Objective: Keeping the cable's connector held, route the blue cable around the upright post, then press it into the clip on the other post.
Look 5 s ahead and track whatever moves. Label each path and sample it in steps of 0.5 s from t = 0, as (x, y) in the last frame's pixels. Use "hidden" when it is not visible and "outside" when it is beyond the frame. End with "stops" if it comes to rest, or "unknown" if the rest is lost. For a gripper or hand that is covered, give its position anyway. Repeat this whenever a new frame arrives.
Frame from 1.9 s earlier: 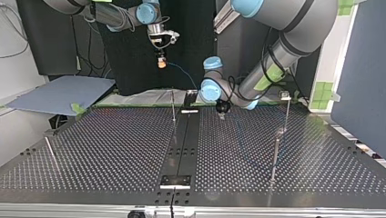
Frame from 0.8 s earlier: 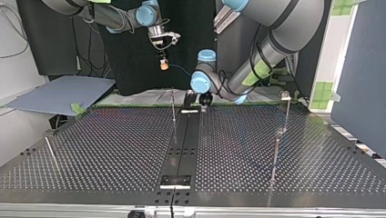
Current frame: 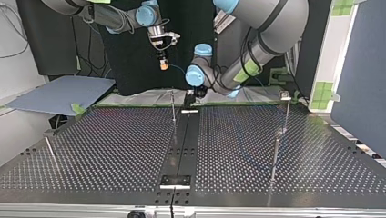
robot's left gripper: (199, 98) (193, 88) (188, 87) (188, 87) (188, 87) (188, 87) (186, 91) (185, 93) (185, 93) (184, 96) (184, 98)
robot's right gripper: (165, 65) (165, 65) (164, 66) (164, 66) (164, 66) (159, 70) (153, 76) (152, 82) (153, 83) (146, 87) (144, 87)

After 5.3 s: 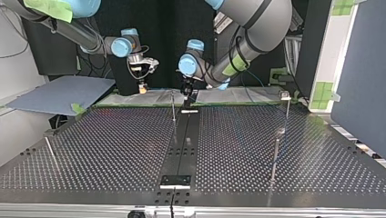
blue cable: (230, 118) (229, 117) (229, 116) (228, 116) (228, 116) (228, 116) (228, 117) (227, 116) (226, 115) stops
robot's left gripper: (184, 98) (180, 95) (178, 93) (181, 95) (184, 96) (183, 102) (183, 106) (184, 107) (184, 107) (187, 109) (189, 113)
robot's right gripper: (143, 89) (140, 92) (136, 94) (137, 96) (137, 97) (137, 99) (138, 100) (137, 103) (135, 103) (128, 106) (127, 109)

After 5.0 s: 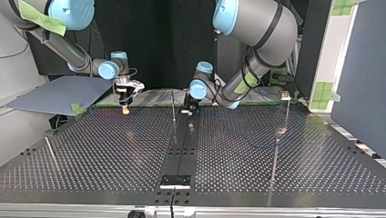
robot's left gripper: (189, 113) (188, 114) (190, 110) (185, 105) (179, 100) (180, 97) (178, 94) (178, 94) (179, 94) (178, 94) (175, 93)

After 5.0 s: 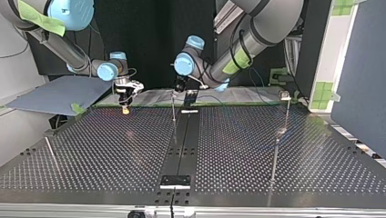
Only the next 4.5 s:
robot's left gripper: (175, 93) (178, 95) (184, 95) (193, 90) (200, 80) (209, 69) (217, 55) stops

